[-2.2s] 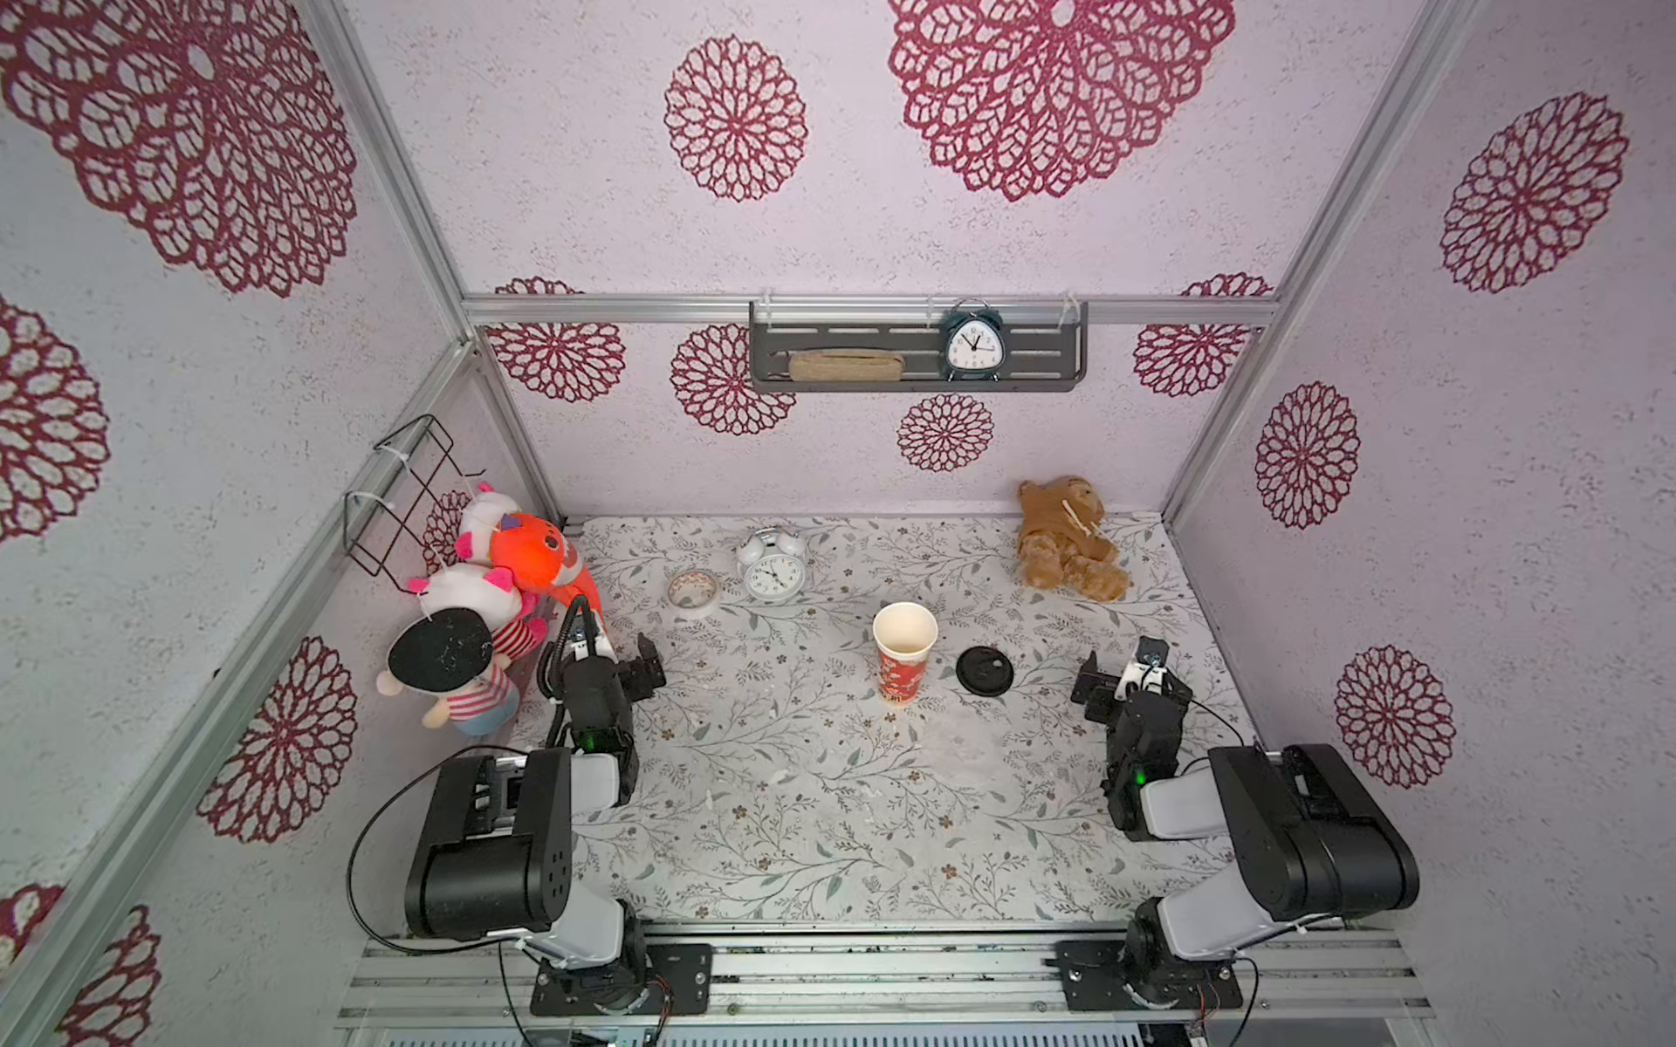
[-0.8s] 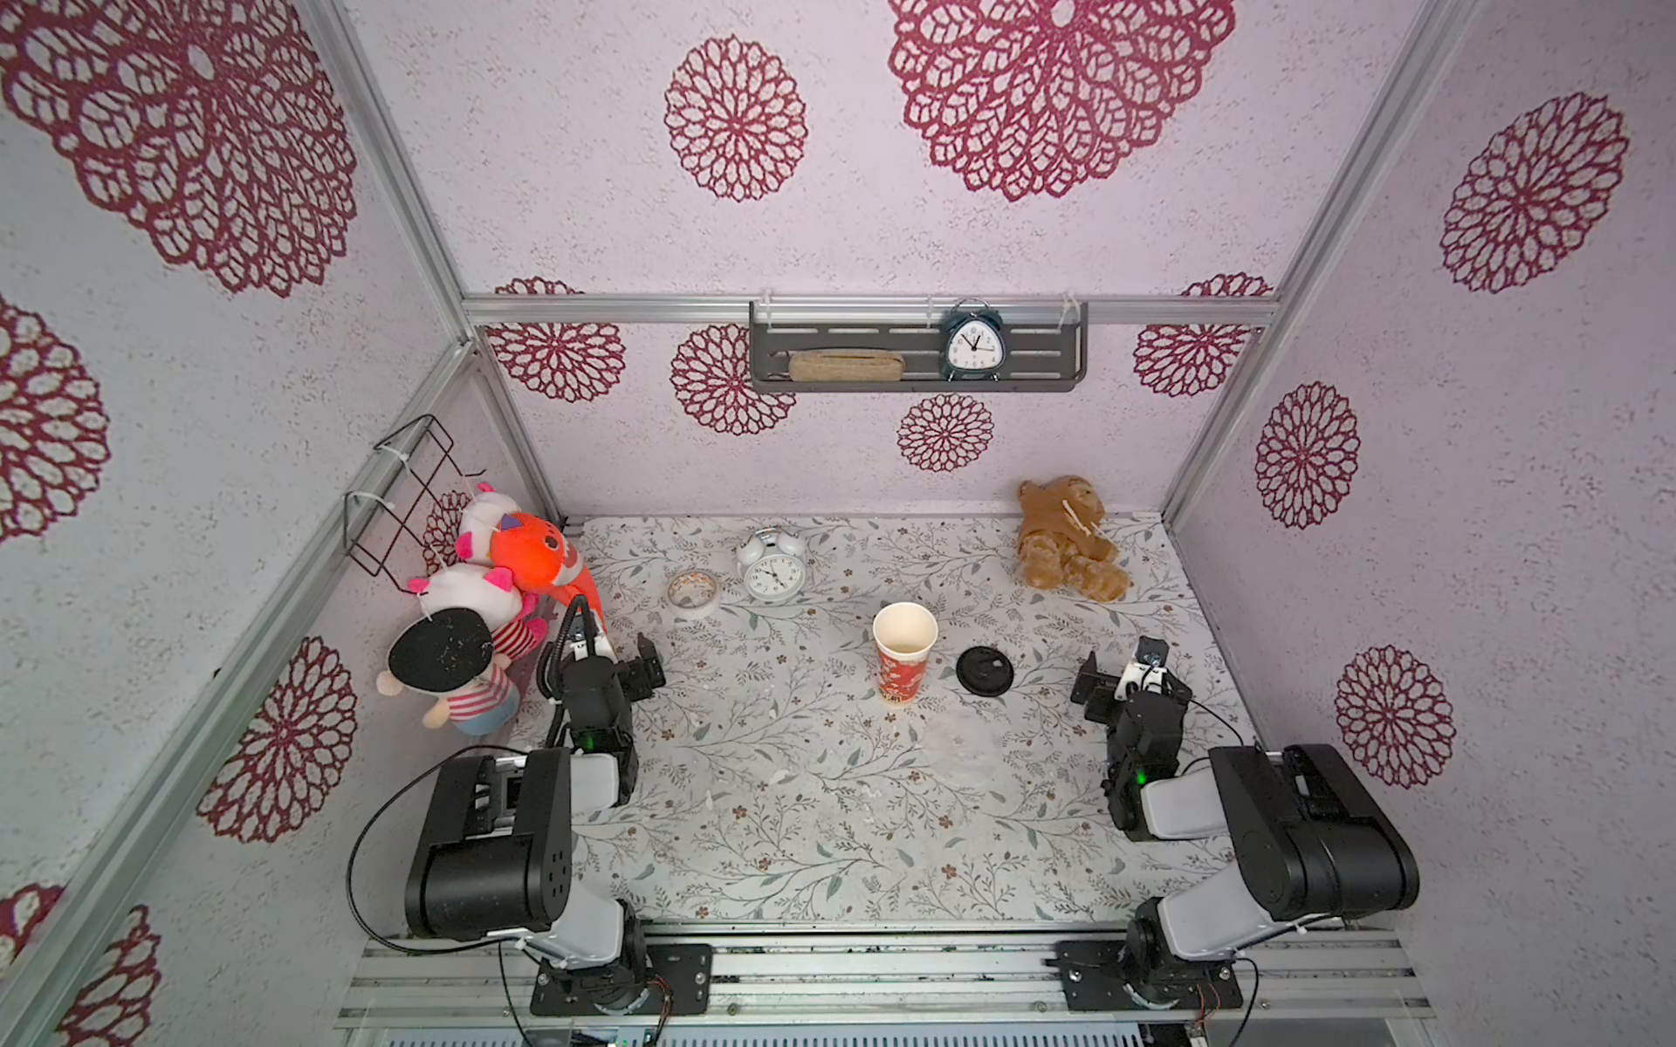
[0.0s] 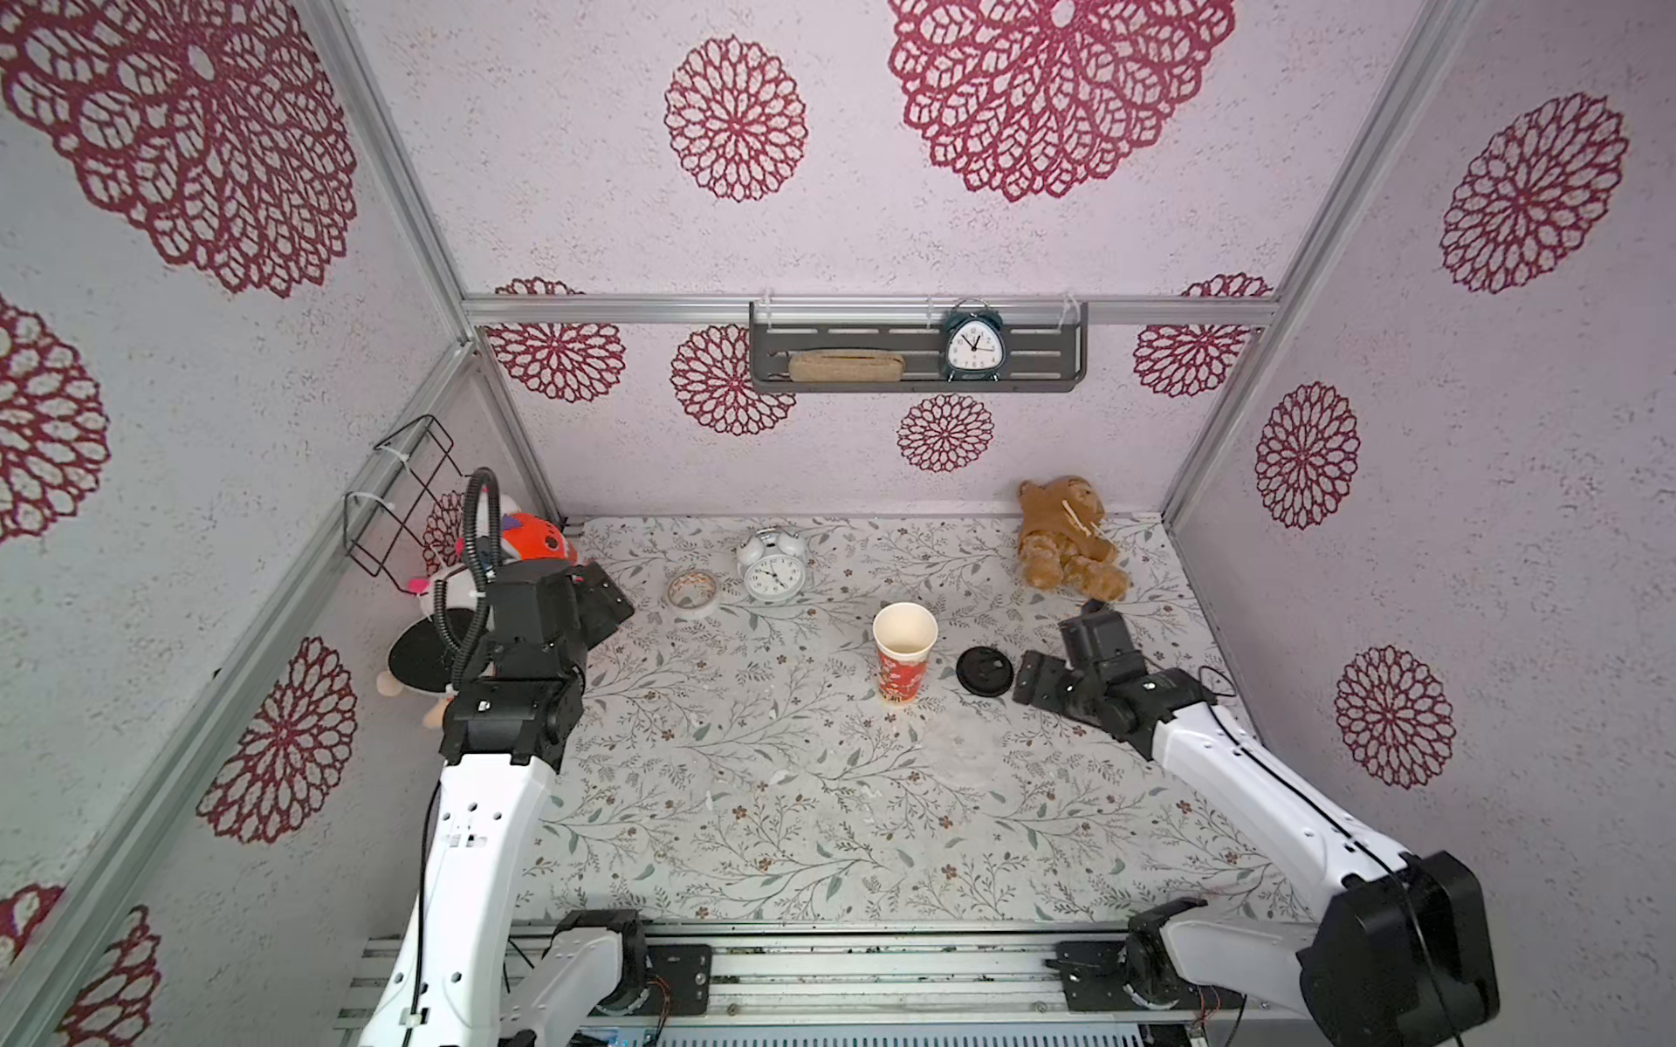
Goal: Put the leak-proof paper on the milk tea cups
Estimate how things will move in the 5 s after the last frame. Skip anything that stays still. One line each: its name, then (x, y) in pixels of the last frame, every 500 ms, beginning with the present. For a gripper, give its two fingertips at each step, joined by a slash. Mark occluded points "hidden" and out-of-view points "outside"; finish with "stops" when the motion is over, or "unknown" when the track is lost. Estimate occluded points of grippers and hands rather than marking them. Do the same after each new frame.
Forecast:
translucent round leak-proof paper: (972, 754) (972, 754) (972, 754) (969, 754) (970, 754) (983, 740) (1005, 707) (962, 652) (911, 624) stops
robot's left gripper: (532, 626)/(599, 577) (645, 676)/(716, 646) (657, 684)/(729, 660) (661, 683)/(733, 661) (658, 687)/(730, 664) (669, 682)/(741, 661) (701, 682)/(772, 668) (743, 637)/(810, 634) (753, 627)/(819, 624) stops
robot's right gripper: (1019, 678)/(1079, 697) (978, 748)/(1021, 763) (977, 743)/(1008, 755) (980, 744)/(1004, 752) (984, 749)/(998, 754) (1012, 779)/(1014, 779) (1021, 745)/(1022, 745) (1013, 625)/(1015, 626) (922, 612)/(923, 612) (939, 610)/(941, 610) (939, 631)/(940, 631)

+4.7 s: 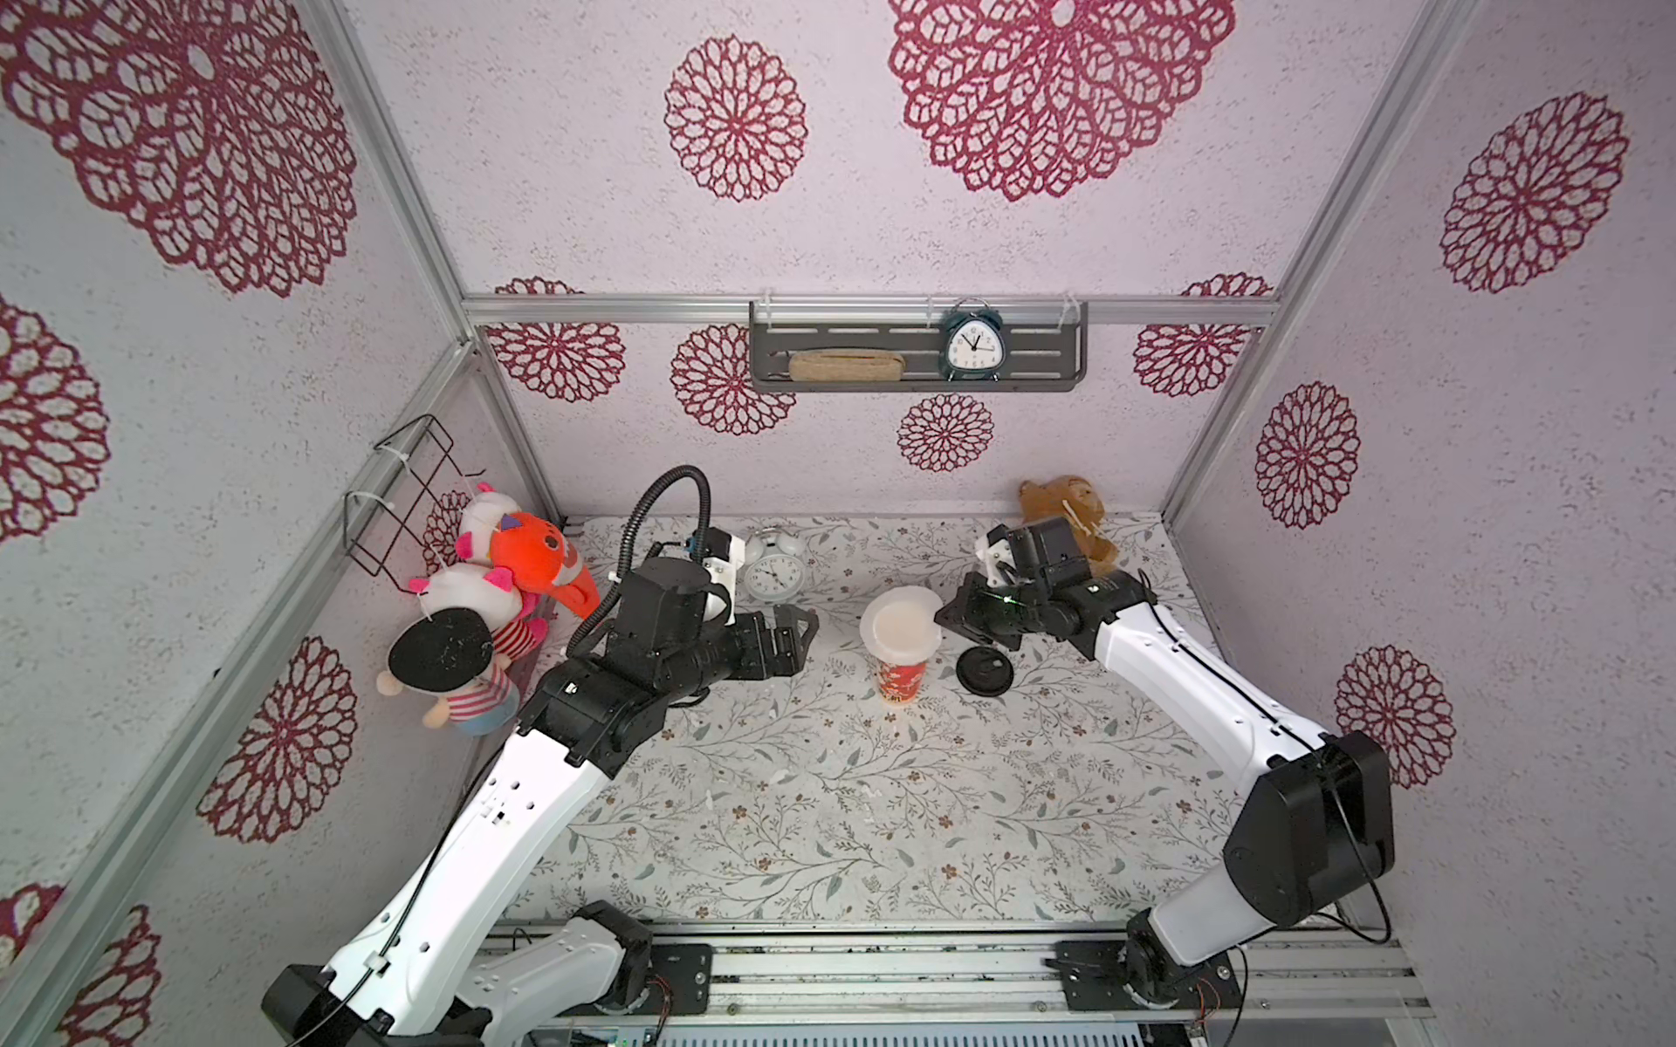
robot's right gripper: (937, 617)/(938, 617) (940, 631)/(941, 631) (939, 621)/(940, 621) (939, 622)/(940, 623) (936, 623)/(943, 627) (936, 611)/(948, 618) (985, 605)/(1025, 625) (985, 656)/(1036, 671) (967, 652)/(1021, 666) (962, 653)/(1011, 667) (962, 661)/(1008, 673)

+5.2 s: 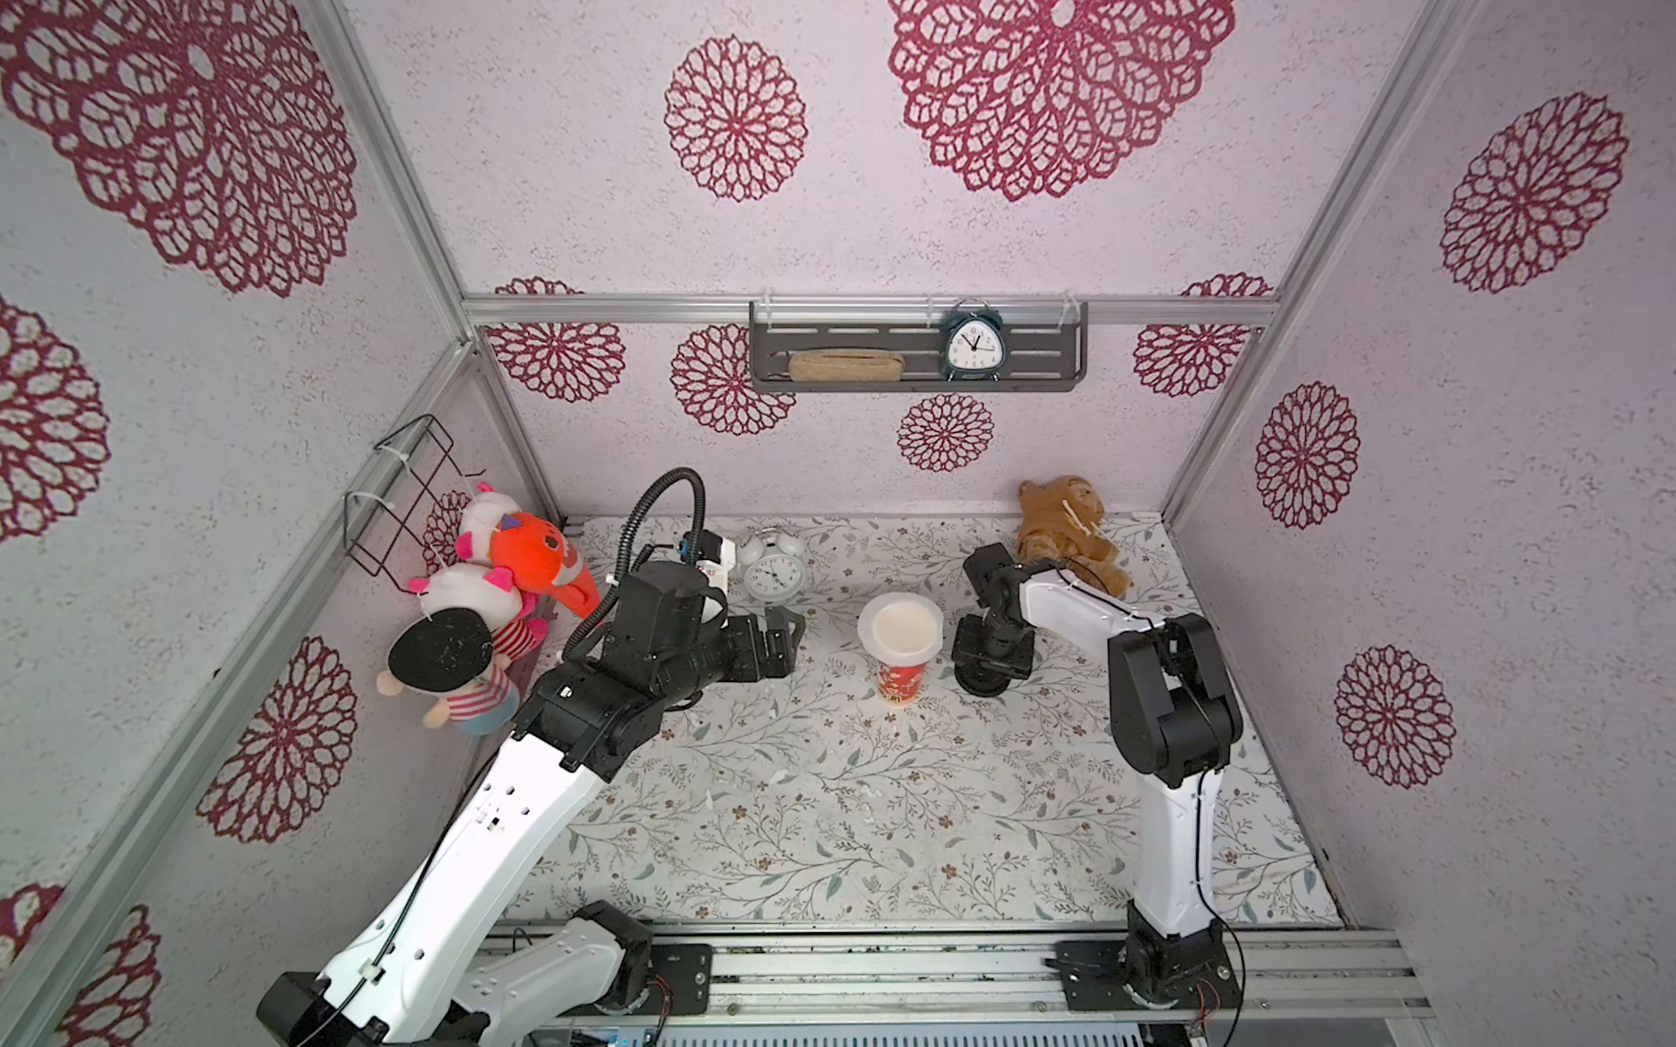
black cup lid: (982, 670) (1005, 643) (962, 591) (920, 612) (911, 623) stops
robot's left gripper: (733, 626)/(803, 622) (732, 629)/(802, 626) (732, 629)/(802, 626) (733, 629)/(802, 626) (733, 629)/(802, 626) (733, 629)/(802, 626) (733, 629)/(803, 627) (732, 630)/(802, 627) (732, 630)/(802, 627) (731, 630)/(801, 626) (779, 596)/(848, 599)
robot's right gripper: (963, 661)/(1005, 672) (989, 626)/(1034, 634) (946, 570)/(997, 566) (895, 611)/(942, 599) (888, 621)/(933, 609) (886, 623)/(931, 611) (884, 628)/(929, 615) (881, 629)/(931, 614) (881, 627)/(933, 612) (878, 625)/(933, 610) (958, 574)/(1020, 577)

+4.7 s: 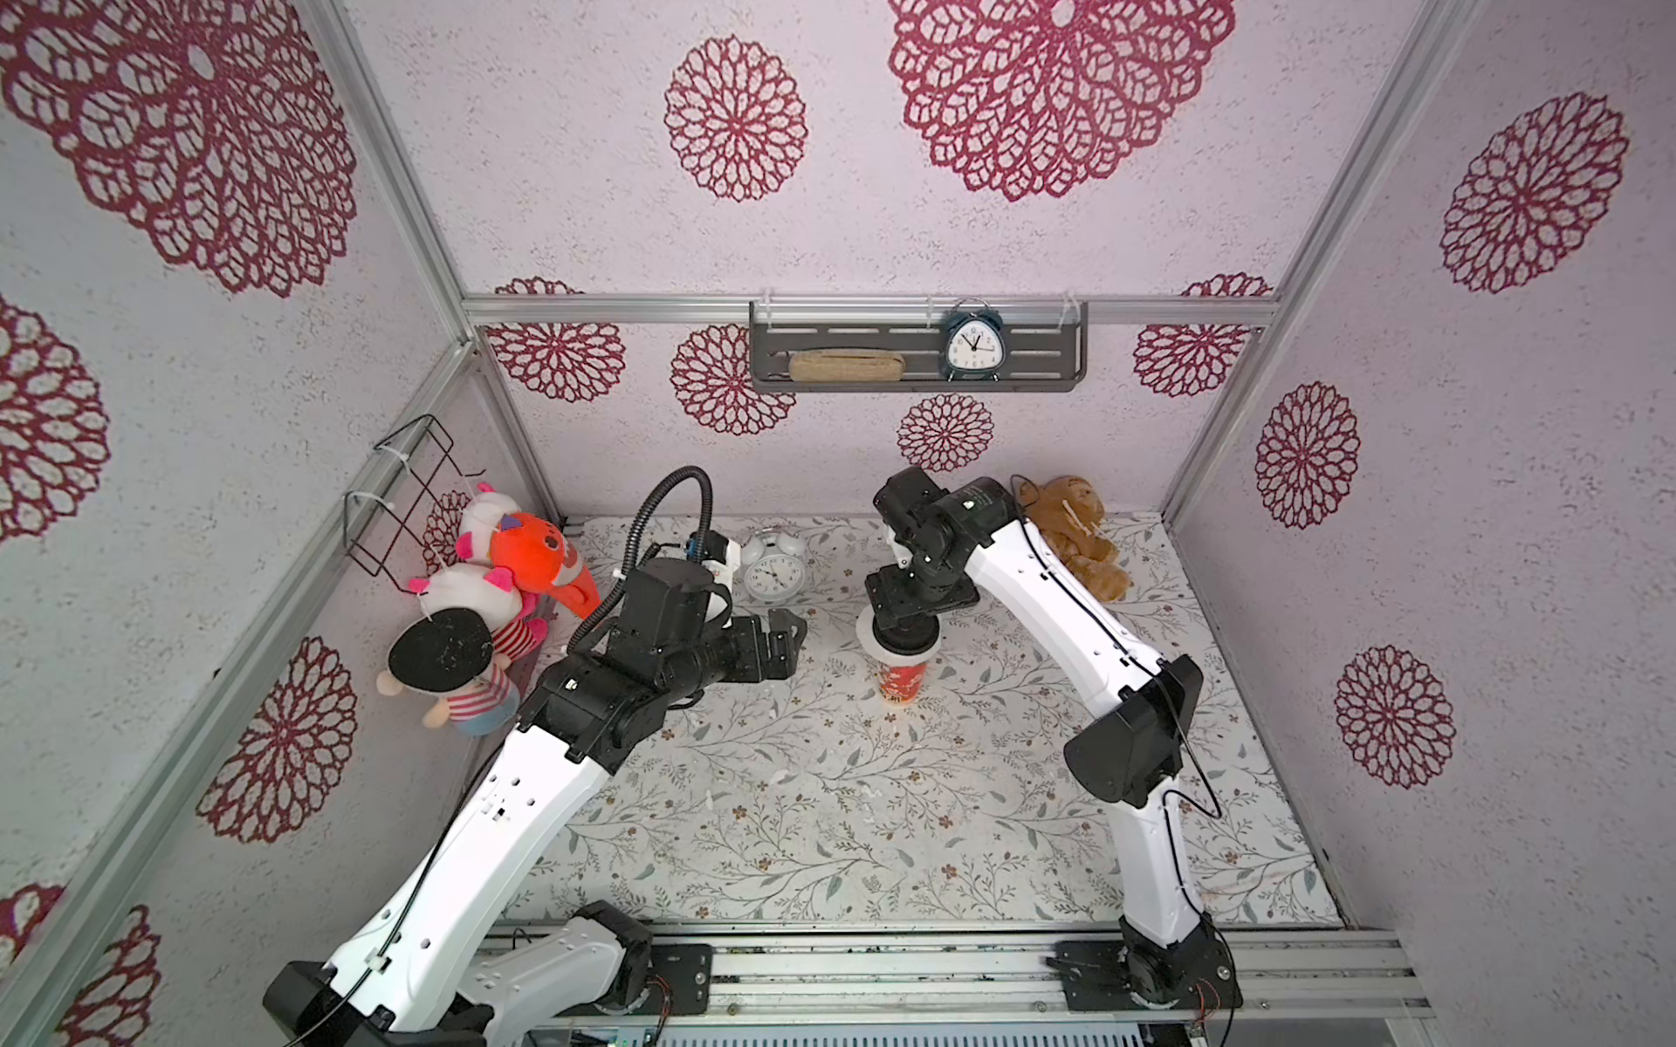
robot's left gripper: (735, 628)/(805, 626) (815, 591)/(881, 596) (841, 602)/(903, 614) stops
robot's right gripper: (882, 616)/(938, 602) (1022, 588)/(1082, 603) (1019, 645)/(1073, 662) (1018, 648)/(1071, 666) (1019, 647)/(1071, 665) (1019, 650)/(1072, 667) (1016, 648)/(1066, 665) (953, 626)/(997, 638) (936, 624)/(974, 634) stops

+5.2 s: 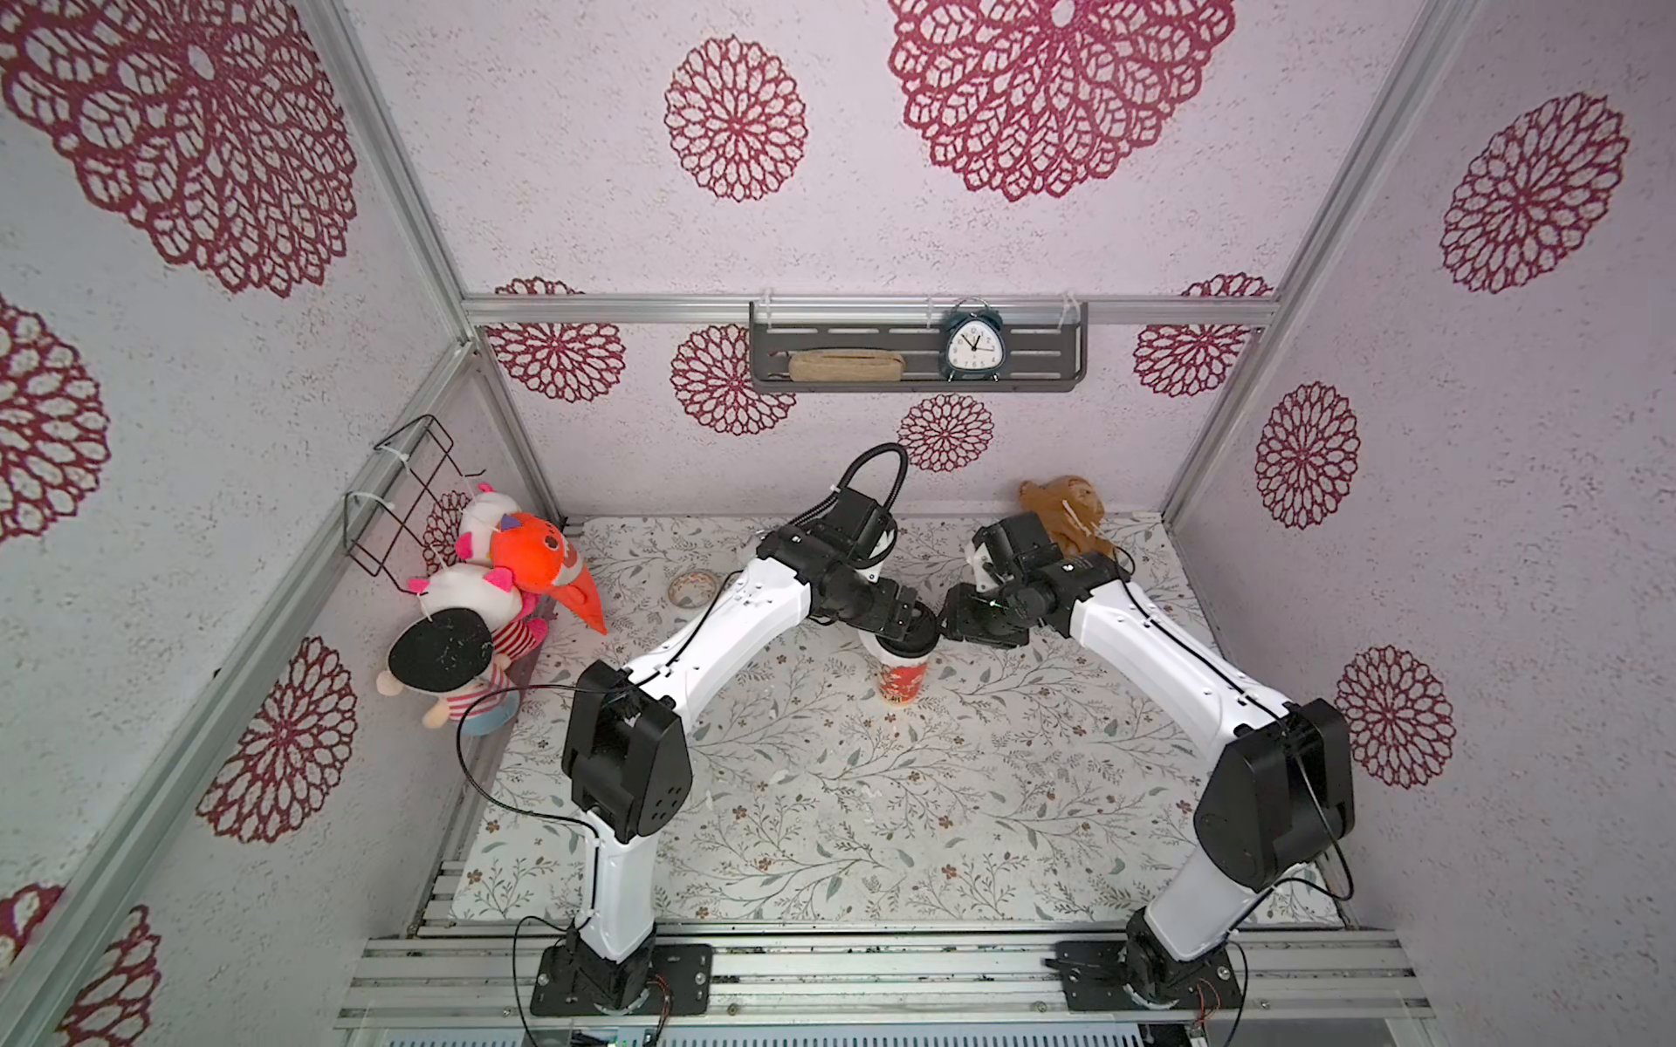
robot's left gripper: (846, 610)/(905, 626) (845, 610)/(905, 625) (843, 609)/(904, 625) (840, 603)/(902, 620) (834, 577)/(899, 594) (811, 606)/(866, 608) (827, 612)/(879, 611) (828, 623)/(877, 621) (830, 626)/(876, 624) stops

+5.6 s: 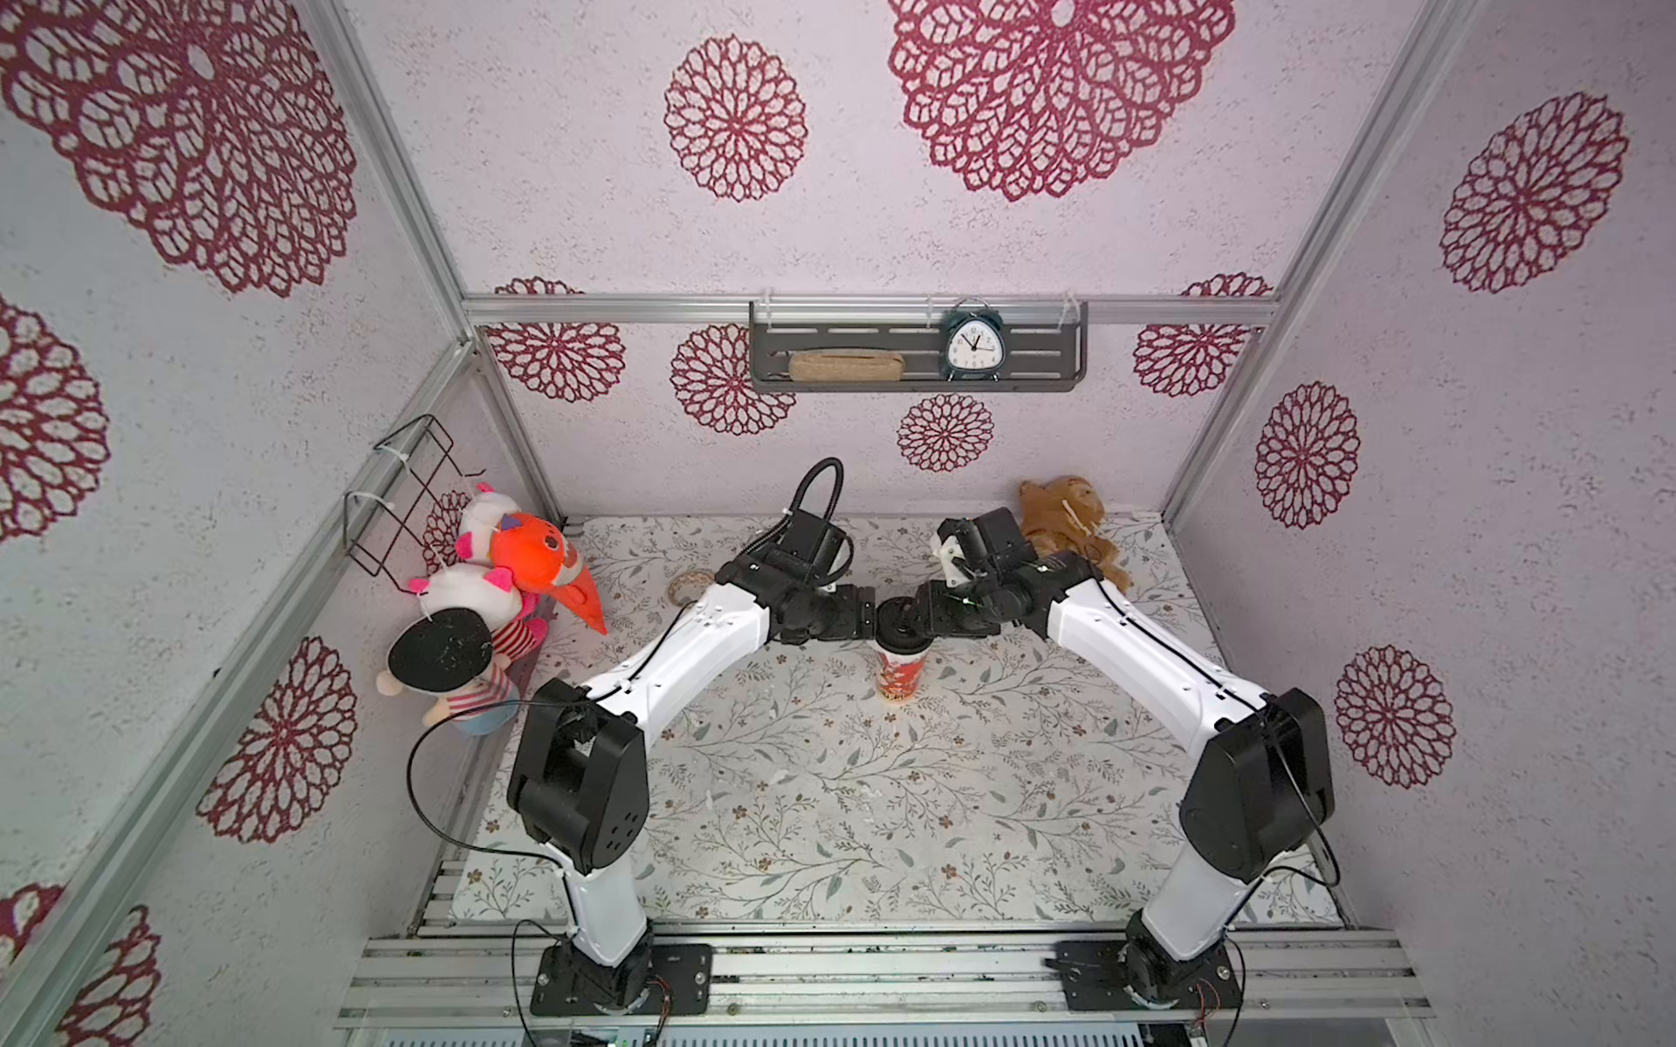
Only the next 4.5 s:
robot's left gripper: (821, 627)/(877, 622) (821, 594)/(882, 594) (827, 602)/(884, 610) (848, 600)/(900, 608) stops
robot's right gripper: (910, 623)/(937, 624) (909, 618)/(933, 611) (903, 619)/(918, 605) (903, 619)/(916, 604) (909, 608)/(944, 596) (937, 620)/(976, 631) (904, 646)/(936, 664) (911, 657)/(939, 674) (915, 654)/(942, 672) (911, 642)/(939, 660)

